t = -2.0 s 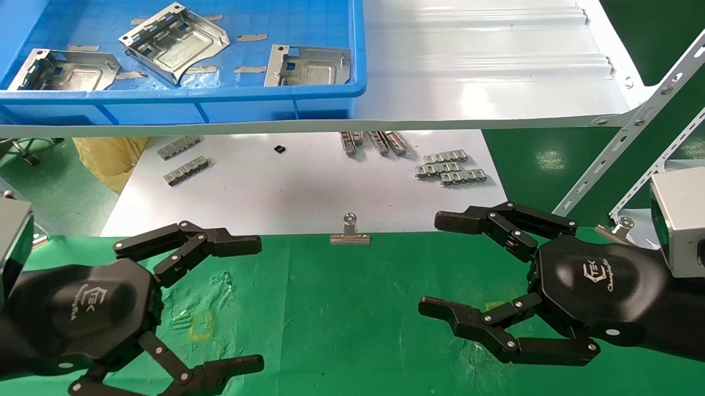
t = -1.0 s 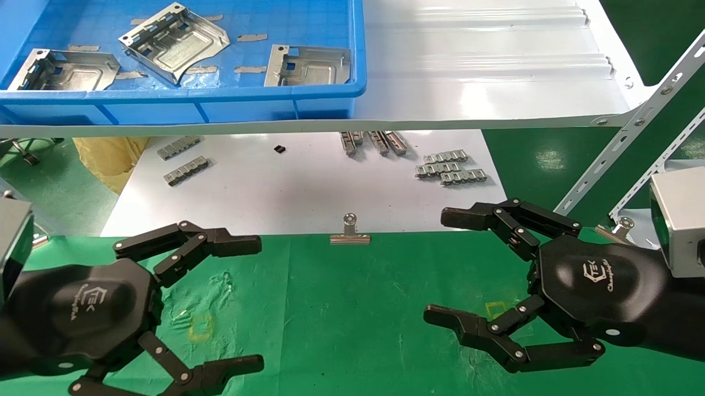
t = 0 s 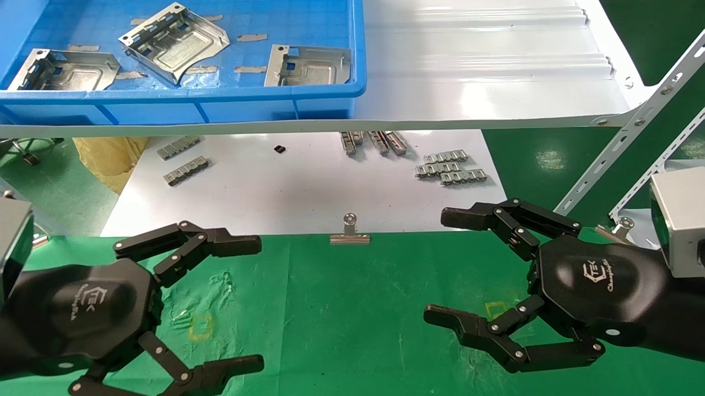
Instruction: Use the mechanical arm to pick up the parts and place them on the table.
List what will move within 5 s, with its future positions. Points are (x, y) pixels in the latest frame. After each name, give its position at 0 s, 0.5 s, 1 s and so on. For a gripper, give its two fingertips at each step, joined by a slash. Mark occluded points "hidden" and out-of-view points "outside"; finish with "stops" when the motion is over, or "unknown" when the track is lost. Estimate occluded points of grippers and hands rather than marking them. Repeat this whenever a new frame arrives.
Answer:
silver metal bracket: (174, 42) (174, 42) (174, 42) (174, 42) (174, 42) (174, 42) (174, 42) (171, 39) (168, 33) (161, 18) (156, 35)
robot's left gripper: (260, 348)/(258, 250) (260, 348)/(258, 250) (260, 348)/(258, 250) (260, 346)/(257, 248) (261, 153)/(239, 86) outside (178, 24)/outside (160, 28)/(133, 10) (148, 16)/(138, 10) outside outside
robot's right gripper: (432, 309)/(442, 212) (428, 301)/(437, 216) (419, 281)/(426, 229) (416, 261)/(419, 245) (417, 255)/(417, 250) (416, 257)/(418, 248) (417, 272)/(422, 236) (425, 296)/(433, 219) (431, 308)/(441, 213) stops

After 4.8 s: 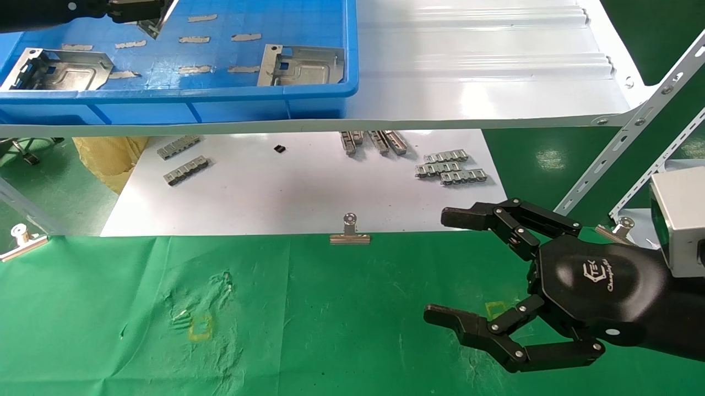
silver metal bracket: (148, 3) (169, 83) (190, 162) (198, 222) (197, 268) (196, 315) (198, 329) stops
robot's left gripper: outside outside (231, 69)/(230, 64) (223, 236)/(224, 232) (201, 271)/(202, 268) (208, 293)/(209, 290) (203, 299)/(204, 291) (221, 312)/(218, 282) (225, 327)/(219, 275) (241, 327)/(234, 264) (257, 327)/(250, 256)

